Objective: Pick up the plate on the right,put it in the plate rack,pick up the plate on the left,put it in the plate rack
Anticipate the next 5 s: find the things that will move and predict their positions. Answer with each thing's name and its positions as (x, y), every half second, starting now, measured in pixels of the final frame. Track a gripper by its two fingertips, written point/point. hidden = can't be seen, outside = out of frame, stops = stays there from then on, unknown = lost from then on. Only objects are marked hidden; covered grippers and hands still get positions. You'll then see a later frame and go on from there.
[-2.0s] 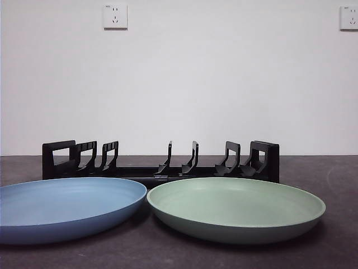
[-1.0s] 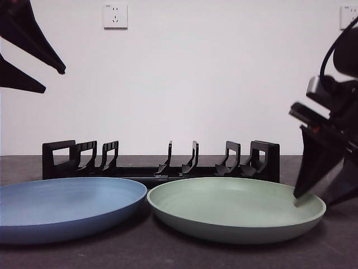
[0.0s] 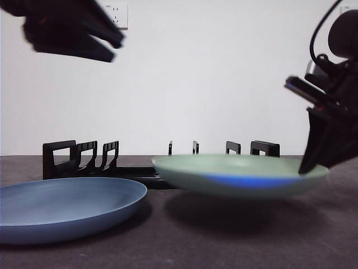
green plate: (241, 177) (216, 148) (209, 151) (191, 128) (164, 70) (121, 50) (99, 94) (100, 124) (101, 127) stops
left gripper: (121, 43)/(112, 58) (167, 79)/(161, 80) (162, 170)/(167, 138) (168, 134)/(169, 118) (171, 44)/(168, 42) (131, 10)/(125, 12) (105, 56)/(99, 57) (107, 85)/(99, 93) (108, 74)/(96, 89) outside outside
right gripper: (301, 173)/(308, 175) (281, 147)/(288, 150) (272, 147)/(280, 151) (274, 123)/(287, 131) (284, 75)/(303, 84) (289, 55)/(309, 66) (289, 55)/(309, 66) (273, 54)/(291, 67) (221, 91)/(240, 106) (155, 172)/(175, 185) (139, 201)/(146, 204)

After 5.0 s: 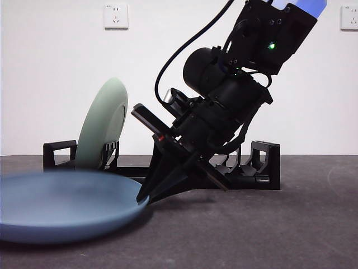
blue plate: (59, 207) (86, 188) (126, 144) (152, 124) (166, 132) (215, 72) (201, 55) (190, 110) (185, 127) (191, 129) (192, 129)
left gripper: outside (72, 2)/(60, 2) (128, 89)/(133, 82) (161, 149)/(167, 120) (178, 140)/(178, 123) (245, 44)/(237, 41) (216, 7)/(209, 9) (201, 68)/(195, 70) (201, 92)/(194, 97) (203, 34)/(182, 49) outside
right gripper: (138, 201)/(145, 205) (171, 189)/(176, 191) (206, 148)/(212, 150) (225, 119)/(234, 123) (231, 100)/(245, 109) (290, 28)/(310, 36) (312, 9)/(335, 16) (313, 10)/(335, 16) (313, 10)/(335, 16) (311, 17)/(332, 26) (306, 1)/(326, 5)

